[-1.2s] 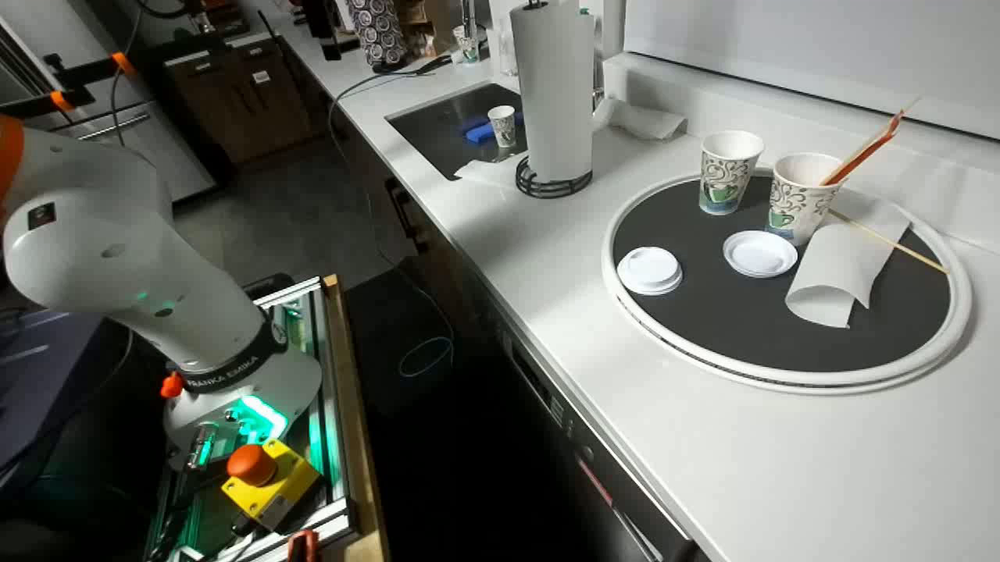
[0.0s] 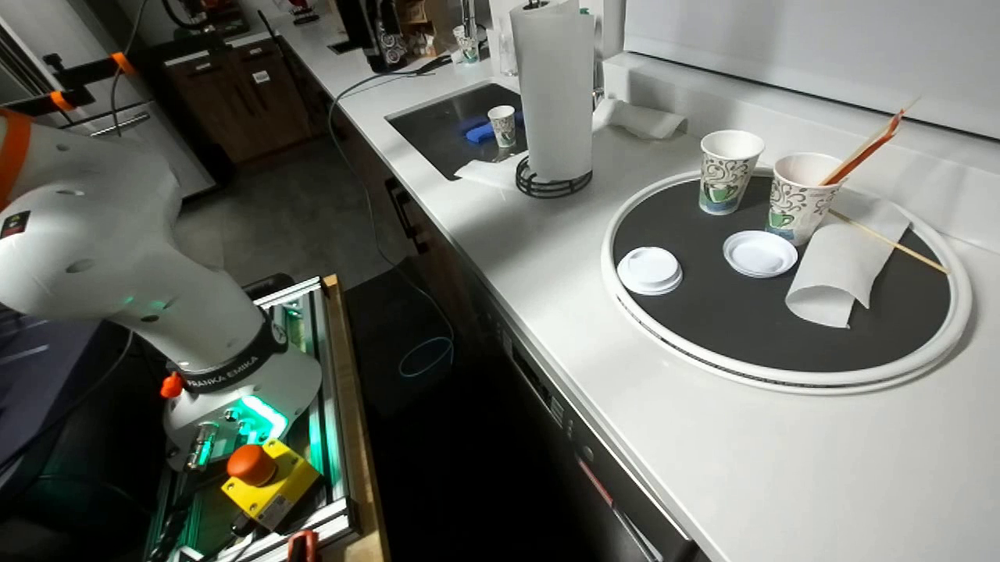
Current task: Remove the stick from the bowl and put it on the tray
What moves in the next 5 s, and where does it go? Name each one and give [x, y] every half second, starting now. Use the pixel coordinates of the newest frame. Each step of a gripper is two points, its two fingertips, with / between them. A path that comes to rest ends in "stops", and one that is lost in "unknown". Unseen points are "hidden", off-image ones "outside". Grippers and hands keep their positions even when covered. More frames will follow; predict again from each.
gripper: [382, 71]/[394, 37] [485, 120]/[510, 79] [504, 126]/[530, 84] [680, 119]/[688, 68] [898, 75]/[860, 38] [908, 72]/[868, 40] [840, 107]/[820, 82] [881, 119]/[856, 99] [897, 123]/[870, 105] [919, 108]/[906, 102] [912, 95]/[911, 95]

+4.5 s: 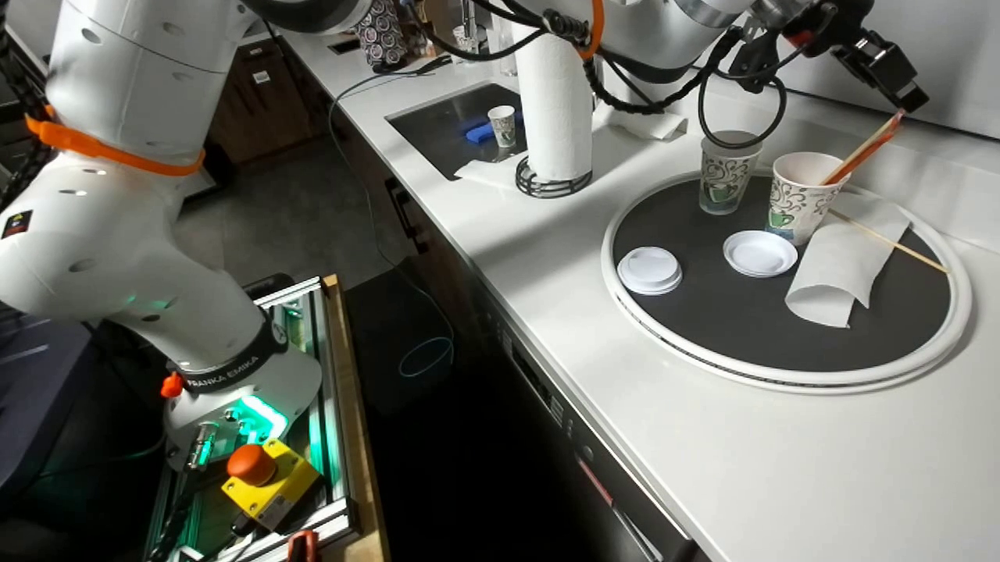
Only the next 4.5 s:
wooden stick: [853, 159] [853, 159] [853, 159] [853, 159] [853, 159] [853, 160] [868, 134] [912, 74] [907, 111] [837, 215]
long orange packet: [845, 169] [845, 169] [845, 169] [845, 169] [845, 168] [854, 166] stops
white plastic lid: [759, 253] [759, 253] [759, 253] [759, 253] [759, 253] [759, 262] [759, 278] stops
gripper: [919, 106]/[908, 101] [912, 94]/[912, 94] [931, 69]/[919, 67] [906, 108]/[876, 100] [894, 142]/[868, 131] [891, 148]/[881, 144] [901, 115]/[898, 114] outside outside [857, 219]/[855, 219]

